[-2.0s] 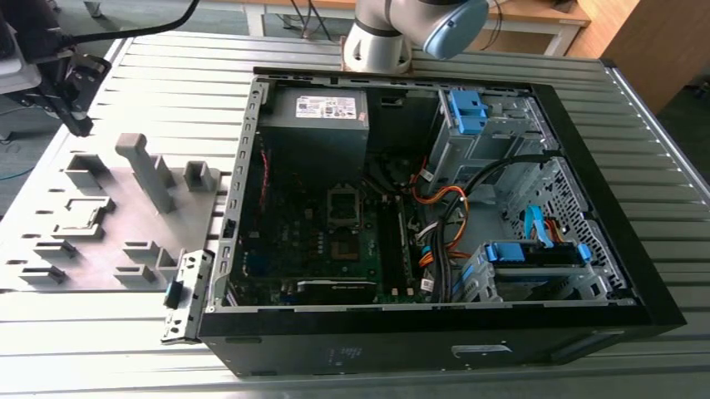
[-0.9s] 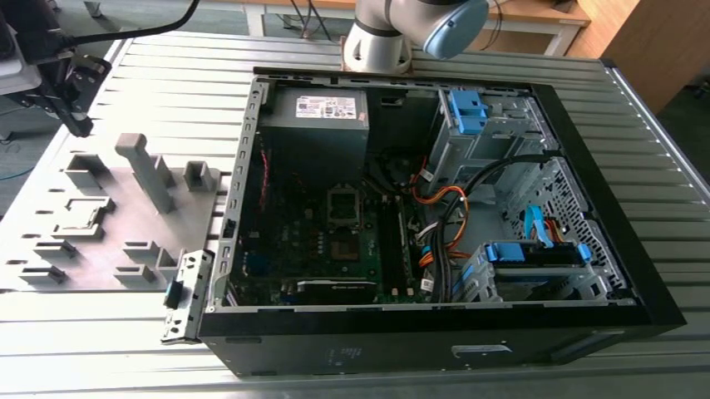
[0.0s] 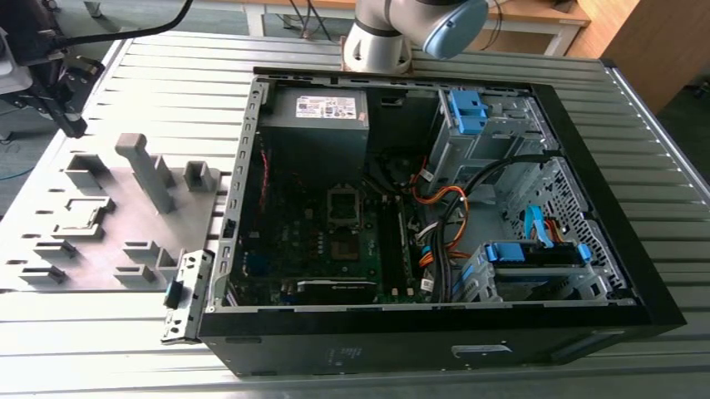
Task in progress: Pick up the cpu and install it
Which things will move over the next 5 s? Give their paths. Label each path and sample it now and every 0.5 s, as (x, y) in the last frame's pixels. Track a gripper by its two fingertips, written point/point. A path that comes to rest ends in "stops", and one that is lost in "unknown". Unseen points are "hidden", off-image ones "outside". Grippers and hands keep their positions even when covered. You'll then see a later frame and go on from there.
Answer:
gripper: (80, 141)/(80, 141) (79, 145)/(79, 145) (76, 148)/(76, 148) (74, 152)/(74, 152) (74, 153)/(73, 153) (74, 153)/(73, 153) (74, 154)/(74, 154) (75, 155)/(75, 155) (76, 156)/(75, 156) (74, 158)/(74, 158) (72, 162)/(72, 162)

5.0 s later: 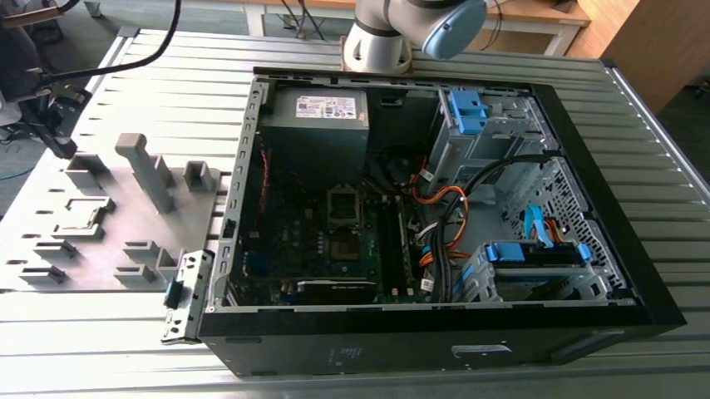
gripper: (72, 162)/(72, 162) (71, 167)/(70, 167) (68, 170)/(68, 170) (68, 172)/(67, 172) (68, 172)/(67, 172) (66, 173)/(66, 173) (65, 175)/(65, 175) (62, 176)/(62, 176) (59, 179)/(59, 179) (59, 183)/(58, 183) (61, 189)/(61, 189)

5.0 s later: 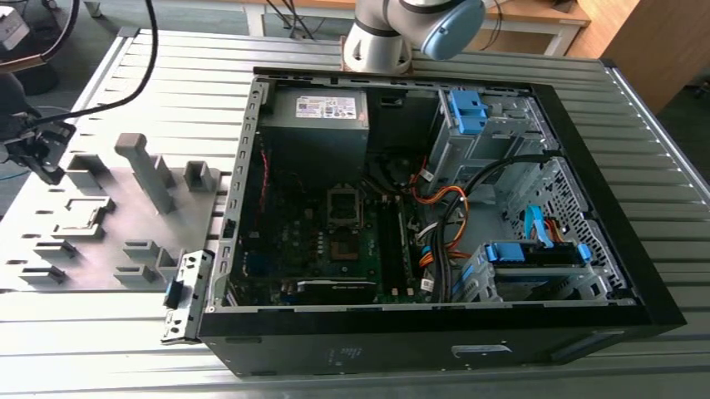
gripper: (61, 189)/(61, 189) (63, 193)/(63, 193) (65, 196)/(64, 196) (67, 198)/(67, 198) (70, 201)/(69, 201) (71, 206)/(70, 206) (71, 210)/(71, 210) (72, 210)/(71, 210) (72, 210)/(71, 210) (73, 211)/(72, 211) (77, 215)/(76, 215)

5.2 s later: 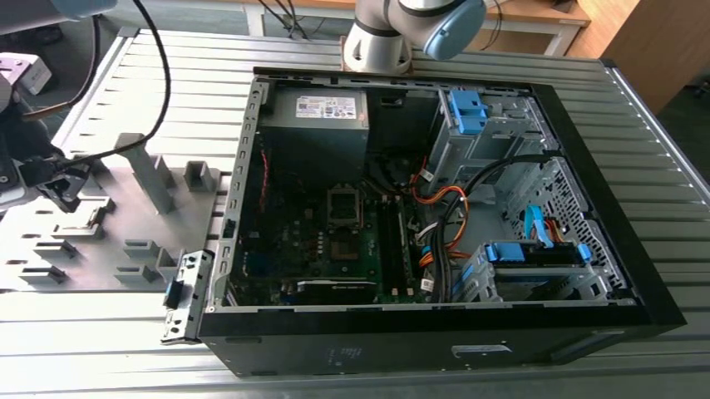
gripper: (78, 216)/(77, 216) (80, 217)/(80, 217) (80, 218)/(80, 218) (83, 218)/(77, 218) (93, 218)/(64, 217) (97, 220)/(64, 219) stops

